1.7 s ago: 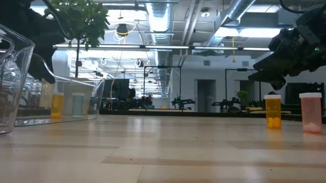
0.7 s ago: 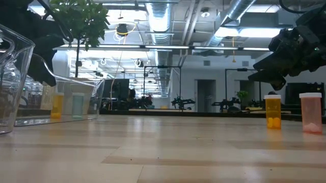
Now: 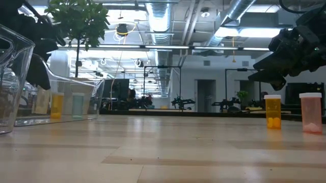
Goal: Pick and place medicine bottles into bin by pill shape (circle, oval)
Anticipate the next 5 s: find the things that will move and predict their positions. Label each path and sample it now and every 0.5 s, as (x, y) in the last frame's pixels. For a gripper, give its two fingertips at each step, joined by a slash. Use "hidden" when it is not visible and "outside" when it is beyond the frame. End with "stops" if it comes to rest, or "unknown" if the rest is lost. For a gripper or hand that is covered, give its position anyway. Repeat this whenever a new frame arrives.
pale yellow pill bottle: (42, 100) (39, 104) (38, 105) stops
robot's left gripper: (42, 87)/(47, 88) (39, 91)/(44, 93) (37, 93)/(43, 95) (36, 87)/(43, 90) (49, 58)/(56, 58) outside (213, 28)/(225, 17) (266, 69)/(283, 66) (271, 88)/(288, 88) (268, 95)/(284, 96) (269, 98)/(280, 99)

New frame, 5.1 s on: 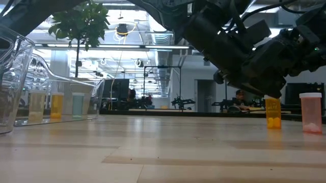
orange pill bottle: (273, 112) (278, 116) (282, 120) (285, 123) (285, 123) (284, 123) (283, 124) (283, 124) (283, 124) (275, 121) (239, 98)
robot's left gripper: (269, 97)/(280, 98) (275, 97)/(282, 97) (273, 93)/(276, 93) (259, 103)/(273, 103) (279, 95)/(292, 96) (282, 120)/(292, 125) (269, 134)/(276, 138) (266, 136)/(272, 140) (261, 138)/(266, 141) (257, 131)/(261, 133) (232, 108)/(235, 108)

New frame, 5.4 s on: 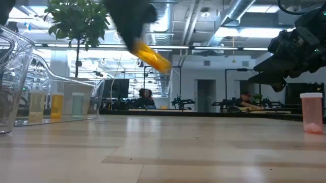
robot's left gripper: (141, 59)/(137, 58) outside outside outside outside outside outside outside outside outside outside

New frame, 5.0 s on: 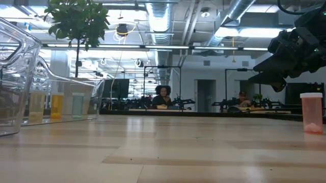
robot's left gripper: outside outside outside outside outside outside outside (249, 21)/(259, 14) (301, 52)/(321, 45) (315, 65)/outside (313, 82)/outside

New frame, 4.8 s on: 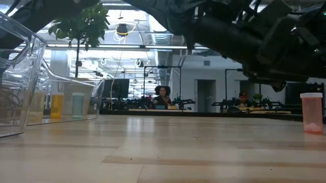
robot's left gripper: (313, 75)/outside (306, 86)/outside (307, 93)/outside (311, 92)/outside (310, 89)/outside (312, 87)/outside (315, 97)/outside (312, 94)/outside (317, 91)/outside (315, 95)/outside (314, 94)/outside

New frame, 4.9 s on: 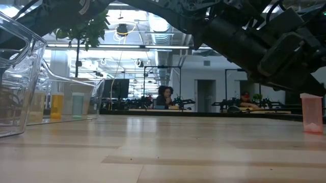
pink pill bottle: (312, 113) (312, 113) (312, 113) (312, 113) (313, 113) (308, 100) (241, 55) hidden (71, 24) (69, 72) (63, 102)
robot's left gripper: (314, 94)/outside (318, 108)/outside (318, 92)/outside (315, 102)/outside (319, 100)/outside (319, 96)/outside (263, 45)/(267, 38) (173, 7)/(174, 3) (85, 3)/(87, 1) (72, 66)/(76, 64) (67, 91)/(71, 91)

